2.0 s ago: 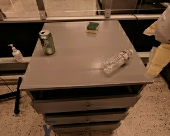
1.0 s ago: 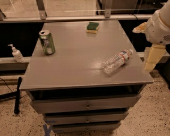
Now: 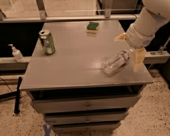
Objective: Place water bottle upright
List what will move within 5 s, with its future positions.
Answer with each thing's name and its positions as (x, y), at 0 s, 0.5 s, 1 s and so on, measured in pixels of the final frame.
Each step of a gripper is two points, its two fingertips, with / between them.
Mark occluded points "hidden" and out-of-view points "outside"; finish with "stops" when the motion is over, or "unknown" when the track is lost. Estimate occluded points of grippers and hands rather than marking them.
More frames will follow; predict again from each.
clear plastic water bottle: (117, 61) (117, 61) (117, 61) (117, 61) (117, 61) (117, 61) (116, 59) (113, 55) (111, 50) (110, 46) (108, 39)
robot gripper with yellow fingers: (115, 40)/(135, 71) (110, 44)/(135, 73) (105, 46)/(133, 71) (105, 47)/(131, 70) (106, 47)/(129, 68) (108, 49)/(127, 66) (112, 54)/(122, 63) (111, 49)/(121, 58) (109, 44)/(120, 54) (108, 40)/(119, 49) (105, 33)/(117, 41)

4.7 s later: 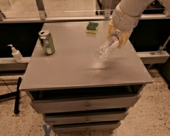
clear plastic water bottle: (109, 45) (107, 37) (105, 29) (103, 22) (102, 18) (102, 18) (101, 17) (99, 13) (96, 9) (97, 9) (99, 12)
robot gripper with yellow fingers: (108, 39)/(119, 48) (103, 30)/(116, 38) (99, 22)/(113, 27) (95, 15)/(110, 19) (94, 11)/(110, 14) (93, 11)/(109, 14) (94, 7)/(101, 10) (95, 2)/(93, 4) (93, 0)/(90, 0) (94, 0)/(91, 1) (96, 3)/(94, 6)

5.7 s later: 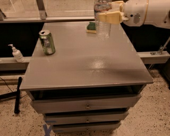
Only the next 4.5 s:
clear plastic water bottle: (103, 16) (104, 21) (108, 30) (110, 36) (113, 44) (113, 46) (114, 46) stops
robot gripper with yellow fingers: (100, 8)/(98, 17) (102, 14)/(99, 23) (105, 24)/(103, 33) (108, 30)/(105, 39) (111, 38)/(108, 47) (112, 40)/(109, 49) (113, 40)/(109, 49) (113, 42)/(110, 52) (118, 39)/(113, 55) (125, 34)/(117, 58)

